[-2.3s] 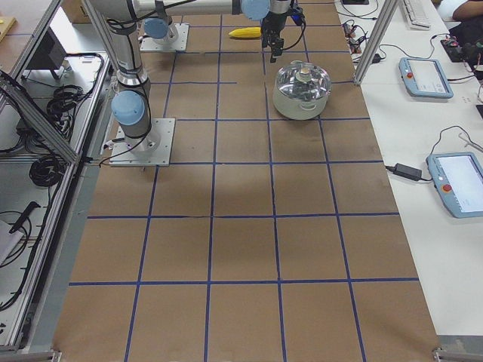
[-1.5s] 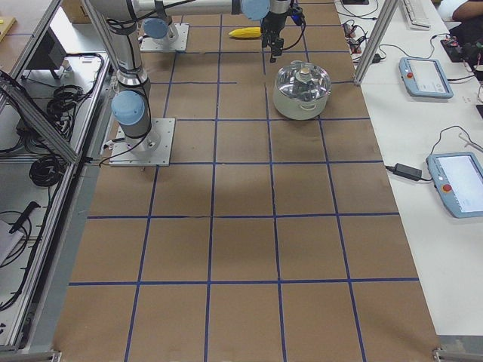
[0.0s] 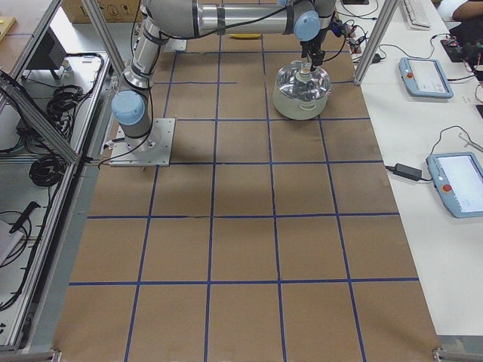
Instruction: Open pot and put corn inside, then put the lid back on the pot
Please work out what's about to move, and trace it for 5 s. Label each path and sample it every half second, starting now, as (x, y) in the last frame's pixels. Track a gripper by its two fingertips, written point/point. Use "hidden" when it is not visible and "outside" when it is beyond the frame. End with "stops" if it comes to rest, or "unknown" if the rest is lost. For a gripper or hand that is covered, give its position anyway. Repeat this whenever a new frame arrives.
glass pot lid: (303, 81) (303, 81) (302, 79) (294, 65) (286, 51) (282, 47) (279, 48) (276, 49) stops
robot's left gripper: outside outside outside outside outside outside outside/(258, 2) (256, 11)/(255, 19) (253, 24)/(252, 33) (254, 30)/(253, 37) (259, 28)/(258, 32)
robot's right gripper: (304, 57)/(312, 70) (302, 68)/(309, 79) (301, 68)/(307, 78) (299, 66)/(304, 74) (287, 40)/(292, 47) (276, 32)/(280, 40) (273, 36)/(277, 44) stops

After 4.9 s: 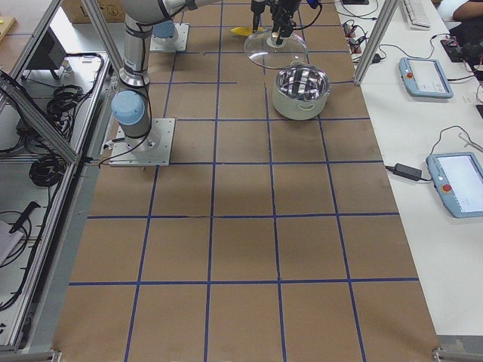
glass pot lid: (275, 49) (270, 52) (264, 55) (262, 58) (261, 61) (261, 63) (271, 66) (288, 71) (299, 74) (304, 75) (304, 77)
yellow corn cob: (248, 31) (267, 32) (287, 33) (298, 41) (303, 58) (303, 85) (303, 95) stops
robot's left gripper: (256, 30)/(255, 34) (272, 24)/(272, 27) (293, 30)/(293, 32) (311, 43)/(312, 45) (316, 63)/(318, 65) (316, 56)/(319, 65) (312, 24)/(315, 33) outside outside outside outside
robot's right gripper: (273, 36)/(278, 44) (273, 38)/(278, 45) (264, 42)/(268, 50) (260, 48)/(263, 56) (259, 45)/(263, 53) (259, 47)/(262, 55) (268, 54)/(272, 62) (290, 60)/(295, 68) (299, 62)/(304, 69) (304, 64)/(309, 71) (304, 68)/(309, 75)

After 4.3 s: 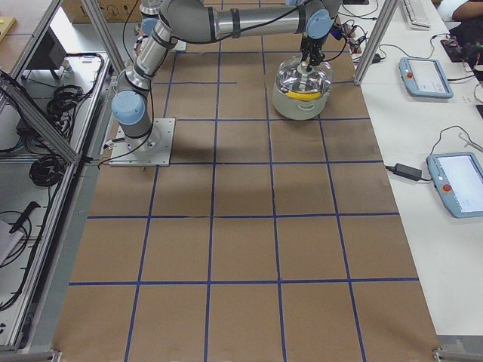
robot's right gripper: (303, 64)/(308, 71) (304, 67)/(309, 74) (303, 69)/(308, 76) (303, 70)/(308, 77) (302, 71)/(307, 78) (302, 71)/(307, 78) (302, 69)/(308, 79) (301, 70)/(307, 78) (300, 70)/(304, 78) (301, 65)/(308, 76) (294, 54)/(301, 65)

